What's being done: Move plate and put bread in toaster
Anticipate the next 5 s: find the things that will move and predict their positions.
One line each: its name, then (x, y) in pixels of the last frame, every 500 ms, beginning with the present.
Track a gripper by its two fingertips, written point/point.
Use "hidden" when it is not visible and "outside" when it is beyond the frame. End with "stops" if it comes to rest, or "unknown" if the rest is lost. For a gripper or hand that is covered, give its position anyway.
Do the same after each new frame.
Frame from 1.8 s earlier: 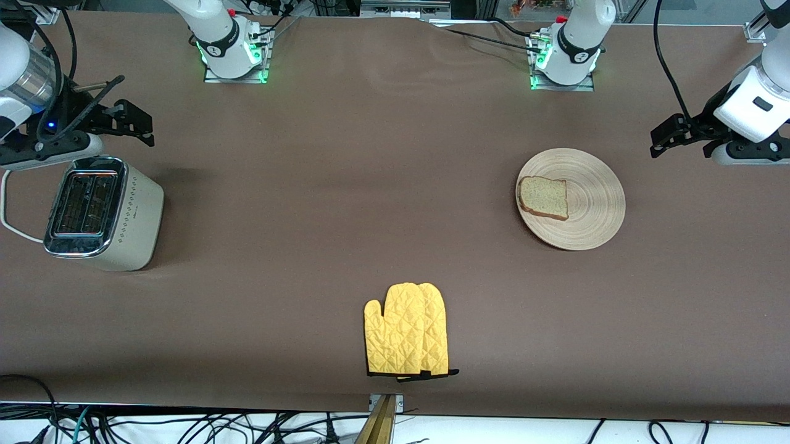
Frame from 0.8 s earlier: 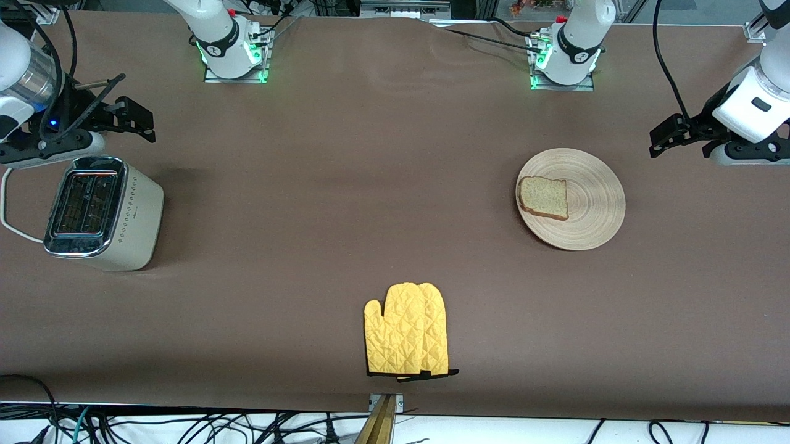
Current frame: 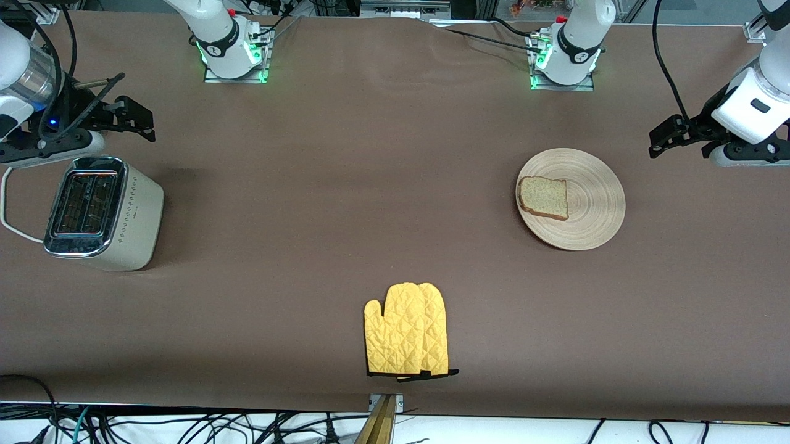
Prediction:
robot's left gripper: (653, 154)/(701, 153) (652, 154)/(701, 153) (653, 154)/(702, 153) (654, 154)/(702, 153) (654, 154)/(702, 153) (653, 154)/(702, 153) (653, 154)/(702, 153) (654, 158)/(702, 156) (658, 161)/(704, 159) (682, 180)/(713, 185) (671, 204)/(683, 213)

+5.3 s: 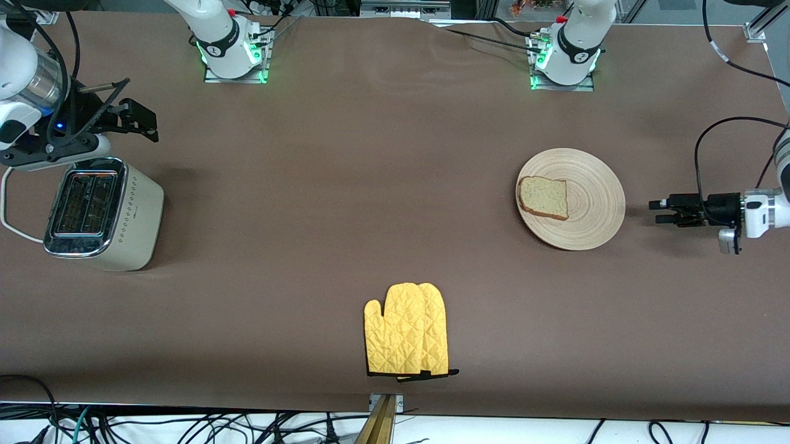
round wooden plate: (570, 199) (570, 199) (570, 200) (544, 204) (505, 212) (438, 223) (398, 223) (406, 223) stops
slice of bread: (543, 197) (543, 197) (543, 204) (516, 208) (475, 215) (409, 226) (370, 227) (380, 227) stops
robot's left gripper: (650, 206)/(656, 218) (621, 206)/(622, 213) (611, 205)/(611, 206) (605, 214)/(605, 215) (548, 225)/(548, 226) (476, 233)/(477, 234) (442, 229)/(443, 230) (450, 229)/(453, 232) (504, 233)/(518, 250) (574, 230)/(594, 253) (617, 201)/(650, 222)
robot's right gripper: (105, 148)/(154, 138) (107, 149)/(156, 139) (109, 150)/(157, 140) (108, 149)/(157, 139) (108, 149)/(156, 139) (112, 151)/(161, 141) (136, 165)/(182, 153) (168, 183)/(212, 171) (213, 198)/(253, 188) (302, 230)/(336, 223) (332, 233)/(364, 229)

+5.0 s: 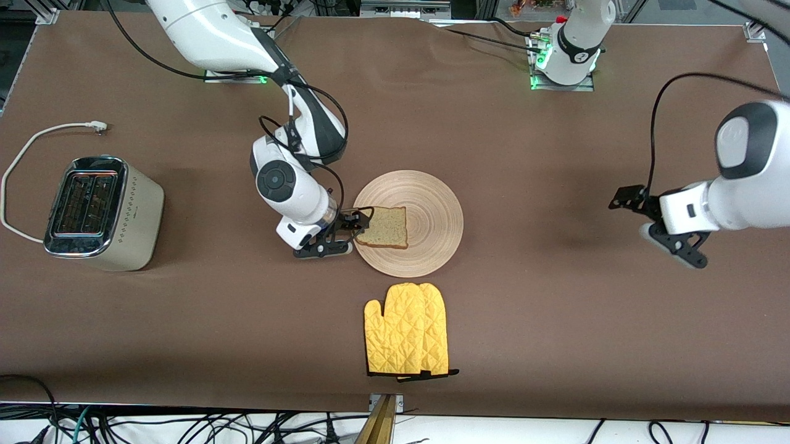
slice of bread: (380, 227) (380, 227) (380, 227) (376, 226) (344, 218) (312, 209) (200, 205) (109, 203) (96, 203) stops
robot's left gripper: (614, 204)/(646, 225) (642, 180)/(690, 193) (646, 169)/(696, 171) stops
robot's right gripper: (331, 233)/(363, 229) (348, 230)/(373, 228) (349, 233)/(366, 231) (358, 232)/(359, 232) (355, 228)/(356, 227) (304, 212)/(305, 212) (163, 213)/(165, 212) (56, 202)/(58, 202) (27, 197)/(30, 197) (30, 200)/(33, 200) (40, 209)/(43, 209)

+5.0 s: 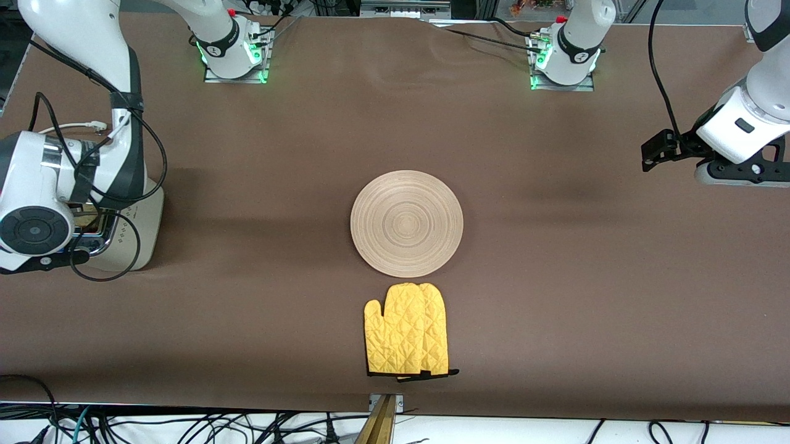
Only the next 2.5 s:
robot's right gripper: (39, 209)/(42, 209) (50, 213)/(59, 213) (95, 225)/(140, 221) (104, 190)/(152, 179) (125, 179)/(172, 167) (112, 151)/(160, 139)

